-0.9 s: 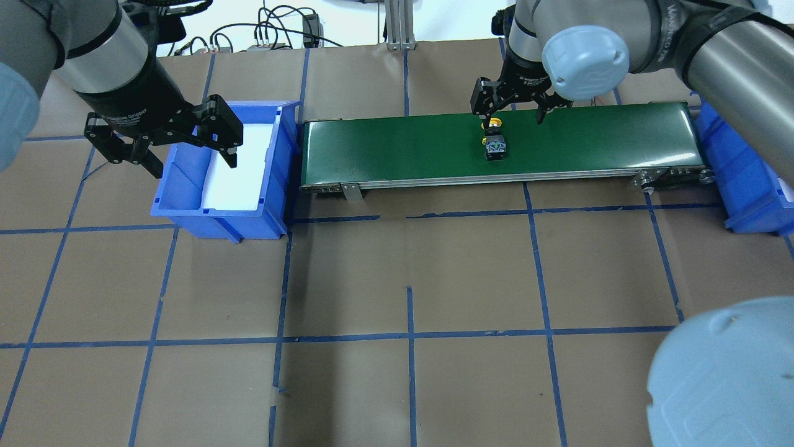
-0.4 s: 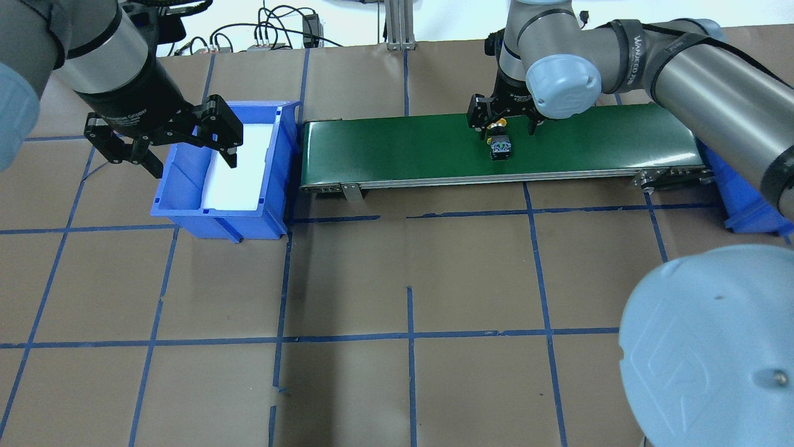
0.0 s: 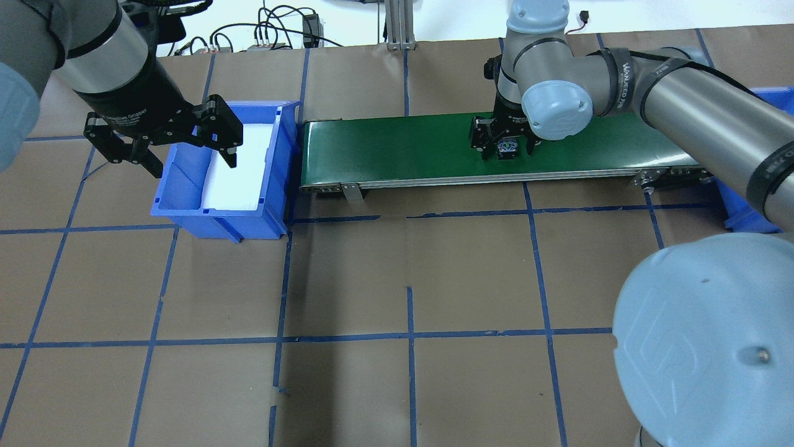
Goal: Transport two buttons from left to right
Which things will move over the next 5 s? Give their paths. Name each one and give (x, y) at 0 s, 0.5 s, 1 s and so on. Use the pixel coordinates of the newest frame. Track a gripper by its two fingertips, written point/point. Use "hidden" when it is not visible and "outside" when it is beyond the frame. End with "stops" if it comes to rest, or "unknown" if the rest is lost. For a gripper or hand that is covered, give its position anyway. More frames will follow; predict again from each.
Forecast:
yellow-capped black push button: (506, 139) (512, 137) (627, 113) (748, 93) (790, 105) (788, 105) (787, 101) (784, 99) (778, 105) (771, 111) (768, 117)
robot's right gripper: (485, 155)/(527, 151) (499, 152)/(521, 150) (579, 114)/(602, 114) (739, 108)/(765, 107) (789, 124)/outside (785, 122)/outside (784, 116)/outside (781, 115)/outside (775, 119)/outside (768, 127)/(786, 124) (764, 132)/(782, 129)

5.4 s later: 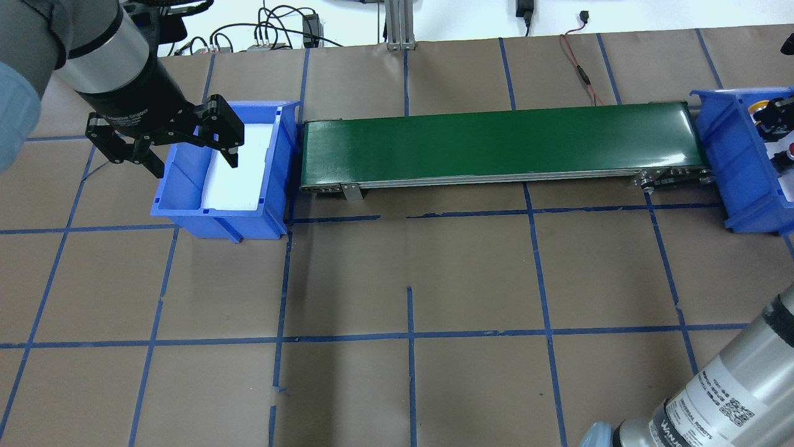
robot's right gripper: (763, 136)/(780, 133) (764, 142)/(782, 140) (763, 135)/outside (771, 124)/outside outside (767, 64)/outside (672, 69)/(732, 51) (586, 77)/(647, 60) (560, 89)/(622, 74) (539, 96)/(602, 82) (539, 103)/(603, 87)

